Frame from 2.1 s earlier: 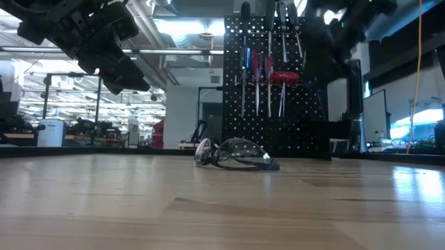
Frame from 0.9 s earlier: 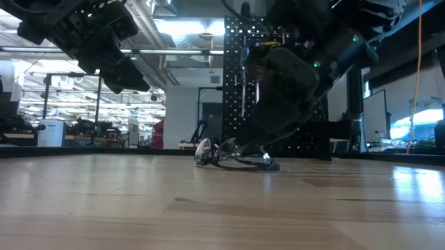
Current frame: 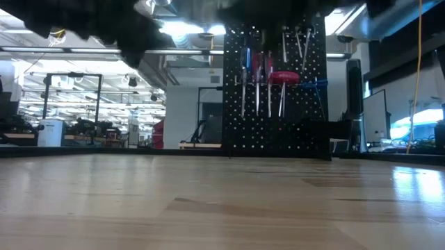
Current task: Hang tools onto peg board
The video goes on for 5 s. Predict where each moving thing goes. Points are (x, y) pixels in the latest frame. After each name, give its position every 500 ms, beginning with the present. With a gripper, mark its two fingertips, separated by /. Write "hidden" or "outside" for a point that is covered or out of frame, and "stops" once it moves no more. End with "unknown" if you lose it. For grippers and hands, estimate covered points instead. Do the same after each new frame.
robot's left gripper: (169, 44)/(163, 32) outside outside outside outside outside outside outside outside outside outside
robot's right gripper: (216, 13)/(216, 15) outside outside outside outside outside outside outside outside outside outside

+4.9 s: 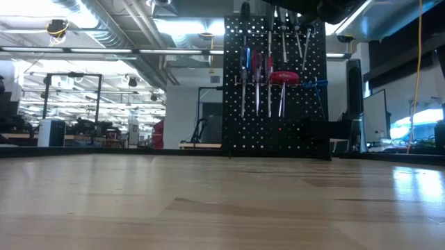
robot's left gripper: outside outside outside outside outside outside outside outside outside (231, 5)/(231, 4) outside
robot's right gripper: outside outside outside outside outside outside outside/(280, 3) (291, 44)/(289, 51) (292, 46)/(289, 53) (291, 45)/(289, 52) (292, 55)/(290, 61)

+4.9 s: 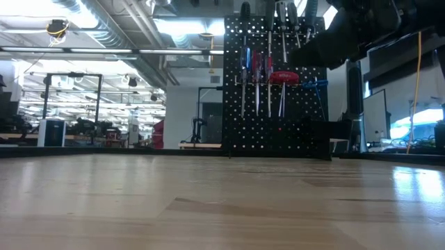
clear safety glasses: hidden (225, 1) (225, 1) (228, 4) (231, 7) (233, 12) (232, 22) (232, 36) (232, 63) (175, 111) (139, 136)
robot's left gripper: outside outside outside outside (232, 4)/(232, 4) (237, 20)/(237, 20) (234, 30)/(234, 30) (233, 32)/(233, 30) (232, 35)/(233, 32) (227, 42)/(226, 38) (171, 67)/(171, 65)

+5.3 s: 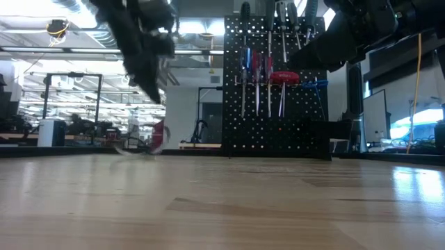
clear safety glasses: (141, 140) (142, 141) (143, 142) (144, 142) (144, 142) (145, 143) (142, 142) (153, 127) (175, 85) (185, 44) (195, 26)
robot's left gripper: (158, 102)/(158, 102) (147, 130)/(147, 131) (150, 119)/(148, 120) (143, 126)/(140, 128) (133, 128)/(129, 130) (148, 124)/(142, 127) (151, 136)/(144, 139) (150, 136)/(149, 137) (176, 68)/(176, 68) (199, 11)/(199, 11) outside
robot's right gripper: (291, 55)/(289, 61) (289, 66)/(288, 70) (286, 75)/(285, 79) (286, 74)/(285, 78) (286, 74)/(285, 78) (286, 74)/(285, 78) (286, 73)/(285, 77) (286, 74)/(285, 78) (281, 57)/(280, 64) (256, 26)/(257, 37) (200, 22)/(205, 23)

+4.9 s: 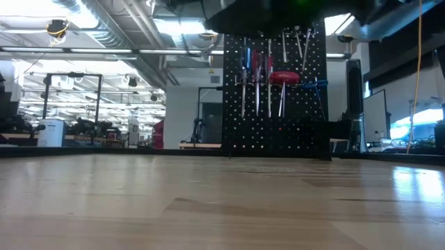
clear safety glasses: (195, 26) (198, 23) (198, 19) (191, 14) (190, 13) (191, 13) (193, 14) (200, 18) (204, 19) hidden hidden
robot's left gripper: outside outside outside outside outside outside outside outside outside (187, 21)/(180, 15) (209, 16)/(204, 9)
robot's right gripper: (207, 21)/(213, 25) (193, 29)/(194, 29) (209, 24)/(209, 24) (255, 32)/(255, 32) outside outside outside outside outside outside outside

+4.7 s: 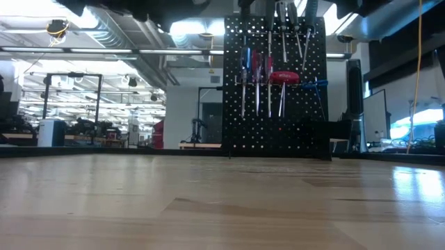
clear safety glasses: hidden hidden hidden hidden (207, 3) (212, 9) (211, 11) (210, 9) (208, 9) (204, 14) (203, 17)
robot's left gripper: (196, 14)/(190, 8) (209, 12)/(203, 5) (210, 5)/outside (205, 3)/outside outside outside outside outside outside outside outside

